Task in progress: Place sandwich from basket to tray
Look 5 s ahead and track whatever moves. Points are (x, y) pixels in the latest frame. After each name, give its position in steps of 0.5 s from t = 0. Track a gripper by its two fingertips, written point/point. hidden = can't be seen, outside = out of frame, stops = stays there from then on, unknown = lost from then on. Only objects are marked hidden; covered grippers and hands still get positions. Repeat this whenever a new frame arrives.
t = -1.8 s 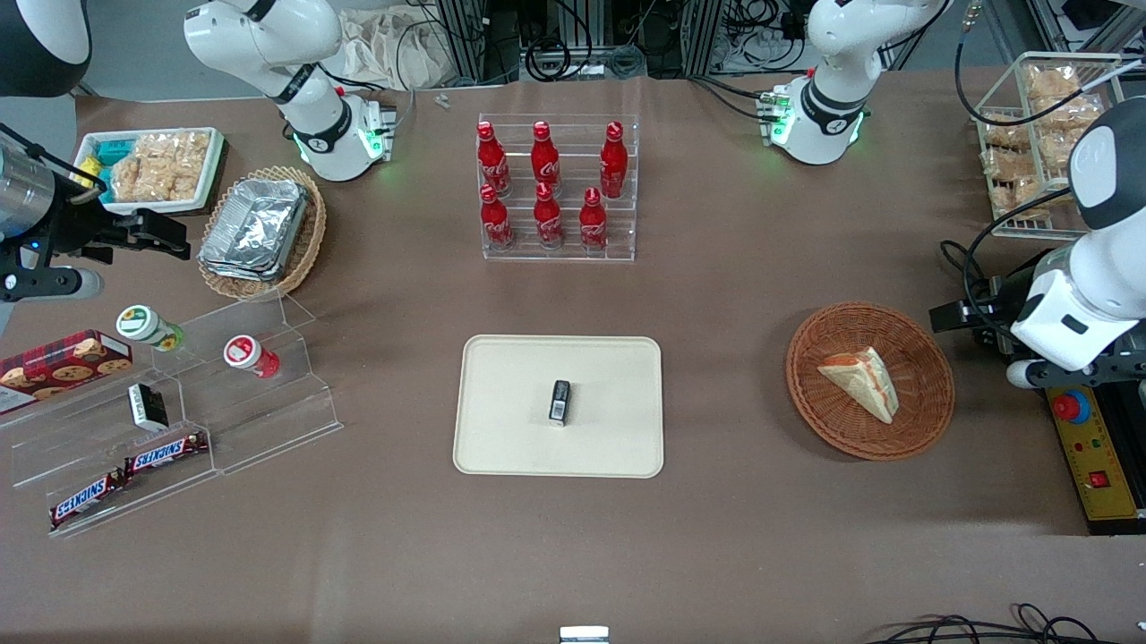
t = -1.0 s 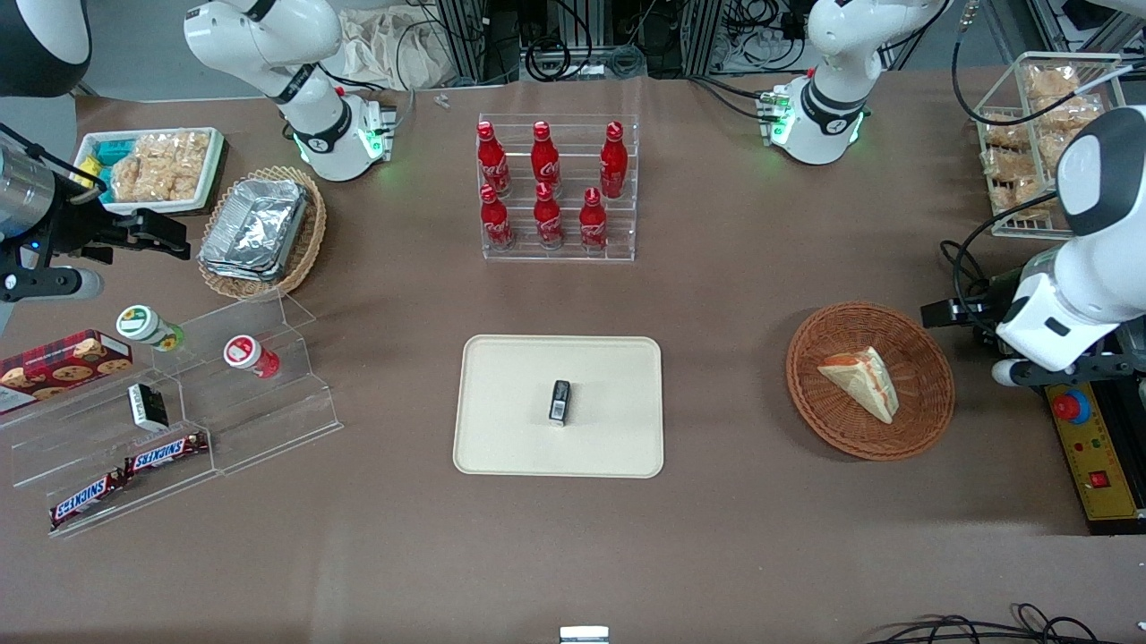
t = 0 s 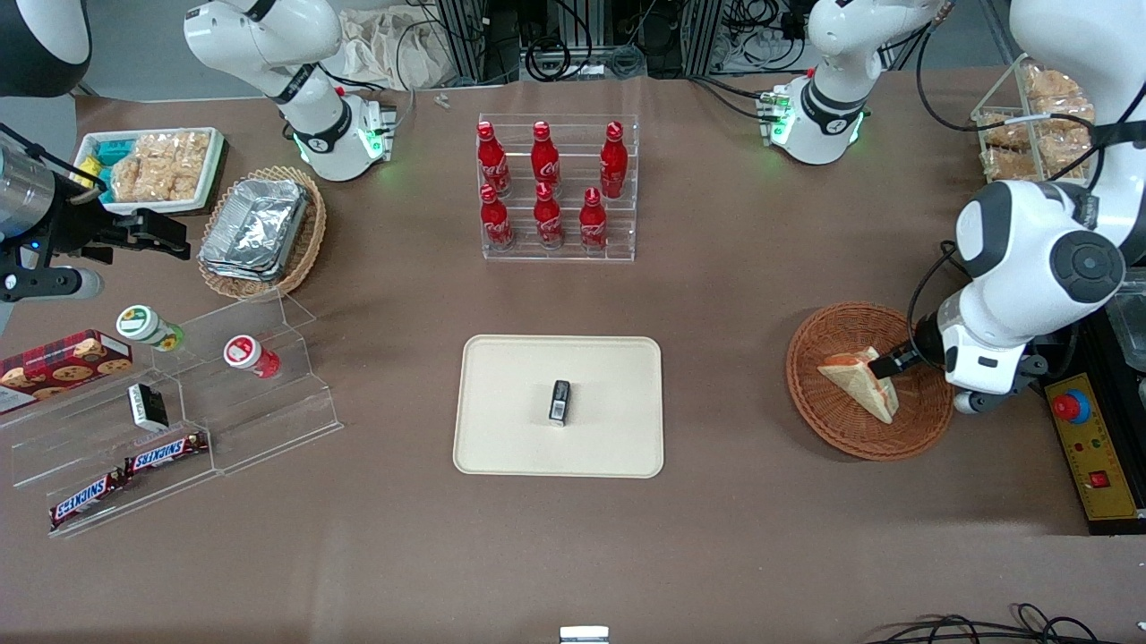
wrapped triangular sandwich: (863, 381) (863, 381) (863, 381) (863, 381) (863, 381) (868, 381) (883, 352) (809, 353) (736, 354) (695, 372) (662, 383)
gripper: (878, 376)/(920, 350) (863, 388)/(898, 358) (873, 382)/(906, 351) (867, 383)/(898, 351) (857, 385)/(884, 353) (866, 376)/(875, 366) (880, 345)/(887, 339) (814, 332)/(822, 327) (727, 328)/(736, 326) (671, 349)/(680, 348) (657, 358)/(665, 357)

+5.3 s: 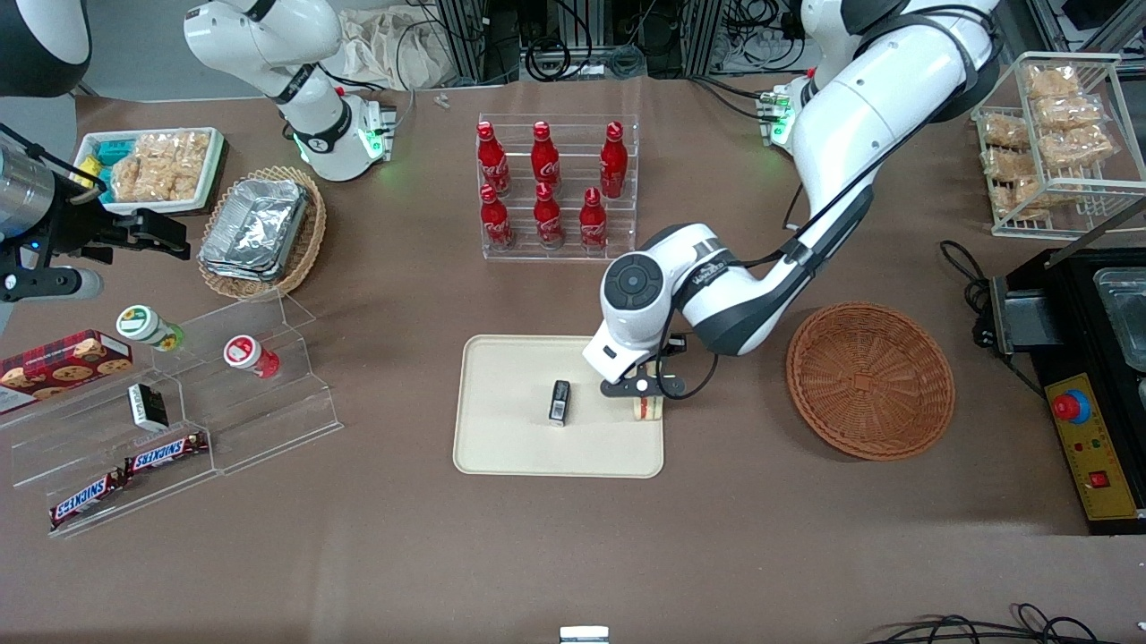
gripper: (641, 365)/(649, 364) (635, 379)/(643, 378) (630, 386)/(641, 386) (618, 386)/(659, 384) (637, 380)/(689, 374) (717, 363)/(773, 345) (764, 344)/(820, 322) (821, 312)/(887, 306) (883, 302)/(956, 298) (924, 299)/(998, 292) (939, 298)/(1012, 290)

